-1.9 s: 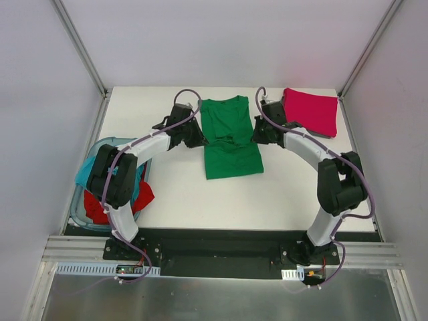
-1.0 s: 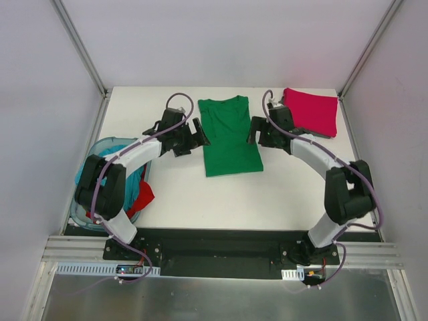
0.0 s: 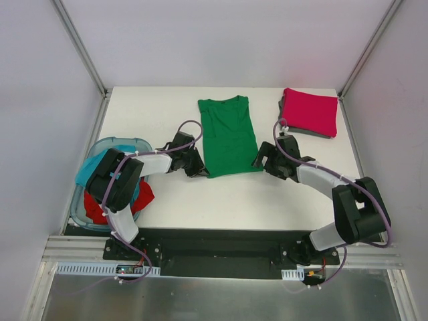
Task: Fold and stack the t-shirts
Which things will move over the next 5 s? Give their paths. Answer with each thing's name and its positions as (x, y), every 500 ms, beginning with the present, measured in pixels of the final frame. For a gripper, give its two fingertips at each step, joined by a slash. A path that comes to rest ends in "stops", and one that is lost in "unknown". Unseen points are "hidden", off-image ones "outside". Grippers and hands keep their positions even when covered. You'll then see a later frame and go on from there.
green t-shirt: (229, 137) (229, 137) (229, 137) (231, 155) (229, 173) (229, 167) (230, 164) (229, 162) (230, 159) stops
robot's left gripper: (209, 174)/(209, 174) (209, 174)/(210, 173) (209, 174)/(210, 173) (209, 189)/(209, 189) (205, 198)/(206, 198) (201, 181)/(201, 181) (196, 156)/(197, 156) (197, 149)/(198, 149) (185, 152)/(203, 145) (199, 146)/(218, 138) (204, 149)/(222, 141)
robot's right gripper: (253, 164)/(271, 172) (254, 163)/(266, 169) (259, 168)/(260, 169) (266, 183)/(266, 183) (269, 194)/(269, 194) (269, 172)/(269, 172) (266, 147)/(266, 147) (261, 140)/(261, 140) (254, 135)/(263, 138) (244, 134)/(262, 140) (236, 141)/(252, 147)

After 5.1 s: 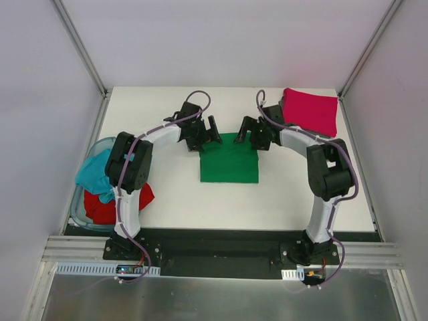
green t-shirt: (229, 158) (229, 156) (229, 156) (229, 156) (227, 156) (232, 148) (251, 129) (275, 109) (285, 97) (288, 91) (292, 88)
robot's left gripper: (204, 149)/(222, 141) (193, 147)/(212, 140) (165, 176)/(185, 170) (166, 182)/(185, 176) (167, 183)/(186, 177) (166, 183)/(186, 177) stops
robot's right gripper: (235, 142)/(251, 147) (247, 140)/(267, 142) (250, 156)/(270, 159) (242, 156)/(258, 157) (240, 158)/(248, 158) (248, 153)/(248, 153) (265, 121)/(266, 121) (286, 97)/(287, 97) (292, 87)/(292, 87) (294, 83)/(295, 83) (298, 79)/(299, 79)

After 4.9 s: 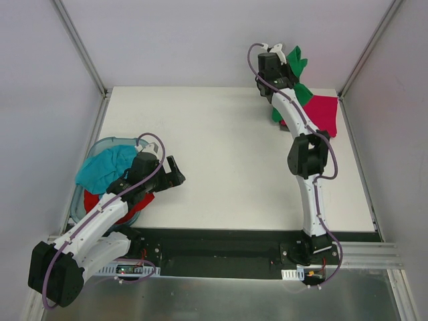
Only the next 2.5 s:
green t-shirt: (291, 88) (296, 87) (305, 96) (307, 107) stops
robot's right gripper: (298, 80)/(298, 80) (303, 78)/(304, 78) (318, 90)/(319, 90) (314, 106)/(332, 110) (317, 100)/(339, 104) (292, 159)/(313, 162)

